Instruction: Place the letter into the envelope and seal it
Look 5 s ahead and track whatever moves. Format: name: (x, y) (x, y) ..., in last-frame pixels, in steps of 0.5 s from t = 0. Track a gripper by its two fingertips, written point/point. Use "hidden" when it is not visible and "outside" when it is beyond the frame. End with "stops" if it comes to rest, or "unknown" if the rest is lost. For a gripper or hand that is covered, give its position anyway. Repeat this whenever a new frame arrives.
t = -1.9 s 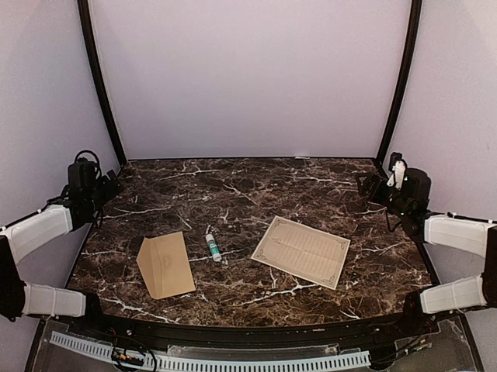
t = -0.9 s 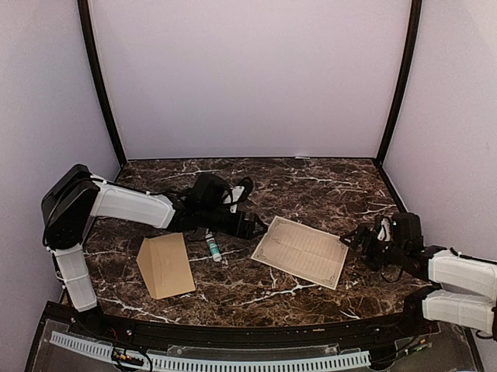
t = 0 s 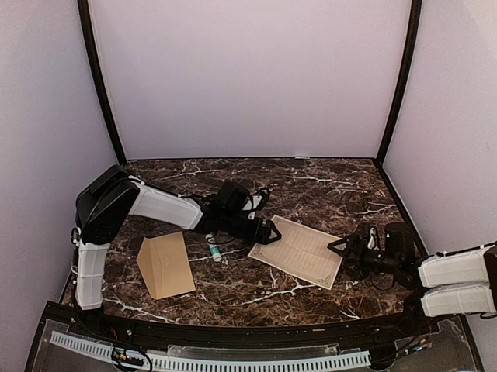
cream letter paper: (297, 252) (298, 251) (301, 249) (301, 248) (304, 241) (313, 218) (320, 190) (282, 179) (247, 171) (245, 184) (244, 195)
robot's left gripper: (262, 235)/(280, 238) (264, 236)/(281, 238) (266, 236)/(281, 238) (267, 237)/(282, 238) (266, 236)/(282, 238) (253, 213)/(275, 218) (238, 200)/(253, 203) (229, 182)/(237, 185) (225, 183)/(232, 185) (220, 184)/(230, 188) (215, 188)/(236, 191)
robot's right gripper: (329, 246)/(339, 263) (330, 250)/(336, 262) (332, 245)/(338, 254) (333, 256)/(334, 258) (332, 242)/(332, 242) (341, 216)/(341, 217) (336, 179)/(336, 179) (313, 148)/(313, 148) (289, 161)/(289, 161) (268, 180)/(268, 180) (260, 195)/(260, 195)

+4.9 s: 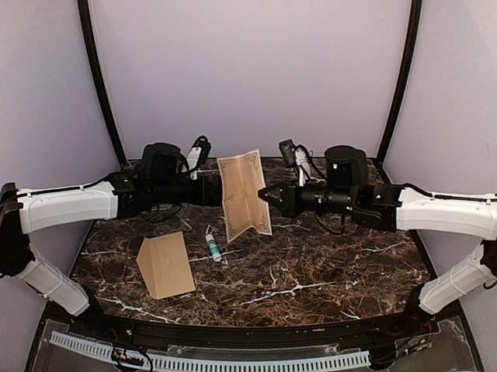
cream letter paper: (244, 195) (244, 201) (246, 206) (249, 210) (251, 215) (254, 220) (261, 228) (266, 233) (270, 233) (274, 225) (272, 207)
robot's left gripper: (215, 187)/(236, 189) (227, 202)/(245, 212) (225, 197)/(240, 224) (214, 187)/(241, 218) (220, 191)/(245, 224) (243, 205)/(259, 244) (255, 210)/(267, 248) (262, 210)/(272, 248) (267, 222)/(272, 243) (269, 228)/(271, 234) (264, 216)/(267, 222)
robot's right gripper: (260, 193)/(260, 193) (260, 198)/(260, 198) (261, 211)/(261, 211) (264, 213)/(264, 213) (273, 217)/(273, 217) (273, 220)/(273, 220) (277, 226)/(277, 226) (278, 230)/(278, 230) (279, 230)/(279, 230) (288, 213)/(286, 212) (309, 192)/(313, 183)

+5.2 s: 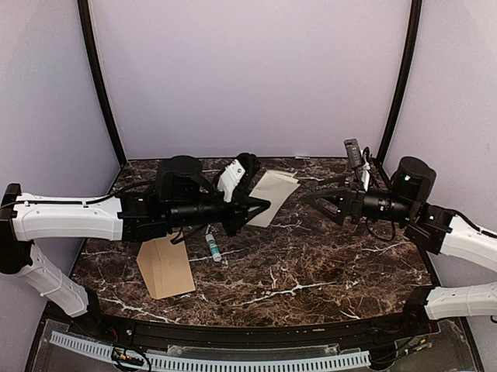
cream letter paper: (271, 198) (273, 197) (275, 194) (278, 189) (279, 185) (281, 179) (281, 181) (281, 192) (278, 191) (274, 184) (274, 185)
robot's left gripper: (266, 200)/(269, 205) (275, 195)/(278, 199) (277, 197)/(279, 202) (269, 206)/(273, 220) (272, 210)/(272, 210) (276, 203)/(276, 204) (272, 195)/(280, 207) (275, 168)/(276, 170) (270, 169)/(270, 170) (265, 159)/(265, 159) (265, 161)/(265, 161)
robot's right gripper: (306, 198)/(310, 187) (289, 196)/(290, 186) (290, 185)/(289, 184) (294, 173)/(294, 173) (295, 173)/(293, 170) (288, 177)/(286, 174) (285, 180)/(285, 180) (286, 194)/(286, 194) (285, 203)/(283, 201) (283, 210)/(280, 204) (282, 211)/(280, 206)

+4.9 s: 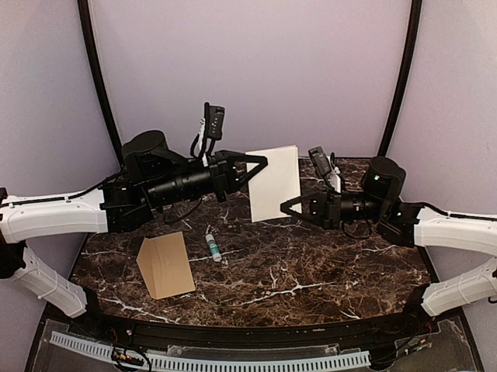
cream letter paper: (274, 184) (272, 190) (270, 192) (276, 190) (281, 198) (281, 207) (276, 210) (271, 213) (267, 202) (274, 184) (276, 182)
brown envelope: (166, 265) (166, 265) (166, 265) (166, 265) (166, 265) (167, 265) (170, 263) (172, 261) (185, 225) (210, 209) (230, 206)
robot's left gripper: (265, 160)/(265, 160) (263, 167)/(264, 168) (260, 169)/(260, 169) (187, 190)/(206, 188) (136, 243)/(169, 235) (129, 269)/(156, 259) (140, 271)/(153, 263) (154, 260)/(155, 260) (167, 218)/(168, 218) (194, 200)/(195, 200) (236, 192)/(236, 192)
robot's right gripper: (281, 207)/(281, 207) (283, 199)/(281, 192) (279, 193)/(279, 193) (282, 192)/(282, 192) (289, 200)/(289, 200) (286, 209)/(286, 209) (278, 218)/(278, 218) (276, 215)/(276, 215) (272, 205)/(272, 205) (278, 184)/(278, 184) (278, 174)/(278, 174)

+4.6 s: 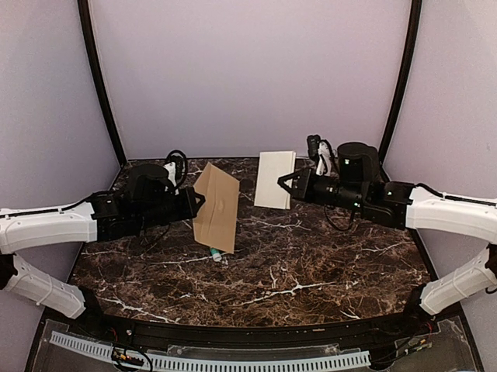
cream letter paper: (275, 180) (276, 182) (277, 185) (278, 188) (278, 194) (279, 200) (281, 201) (283, 201) (283, 204) stops
brown envelope: (216, 208) (234, 206) (252, 204) (267, 203) (272, 201) (276, 199) (278, 200) (281, 200) (284, 202) stops
robot's left gripper: (203, 199)/(203, 199) (241, 191)/(242, 191) (258, 191)/(258, 191) (264, 193)/(264, 193) (267, 193)/(267, 193) (271, 189)/(272, 189) (277, 192)/(278, 192) (278, 196)/(278, 196) (278, 193)/(279, 193) (281, 193)/(282, 193) (283, 195)/(284, 195)
robot's right gripper: (280, 181)/(280, 181) (279, 176)/(279, 176) (281, 183)/(281, 183) (282, 187)/(282, 187) (277, 191)/(277, 191) (274, 200)/(274, 200) (281, 198)/(281, 198) (281, 201)/(290, 206) (284, 192)/(301, 200) (283, 199)/(299, 206) (280, 203)/(297, 211)

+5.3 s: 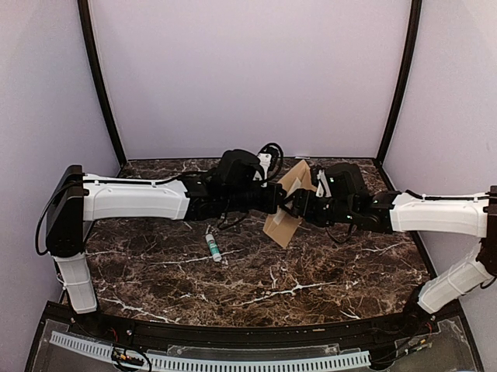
cream letter paper: (288, 205) (289, 206) (288, 205) (286, 204) (292, 204) (298, 204) (300, 204) (302, 203) (302, 202) (303, 204) (299, 217)
brown envelope: (289, 204) (290, 205) (288, 203) (287, 202) (293, 202) (299, 202) (301, 202) (302, 202) (302, 201) (304, 203) (299, 217)
robot's left gripper: (285, 195)/(286, 195) (287, 196)/(287, 196) (288, 198)/(289, 199) (292, 200)/(293, 200) (292, 198)/(293, 198) (298, 193)/(299, 193) (299, 192)/(300, 192) (299, 192)/(299, 192) (300, 193)/(300, 193) (301, 193)/(301, 193) (292, 204)/(293, 204)
robot's right gripper: (282, 203)/(299, 211) (285, 204)/(302, 211) (287, 205)/(304, 212) (288, 206)/(304, 213) (303, 189)/(322, 197) (302, 201)/(324, 213) (297, 203)/(318, 214) (296, 200)/(315, 210) (297, 205)/(317, 215) (299, 204)/(319, 214) (330, 200)/(348, 207)

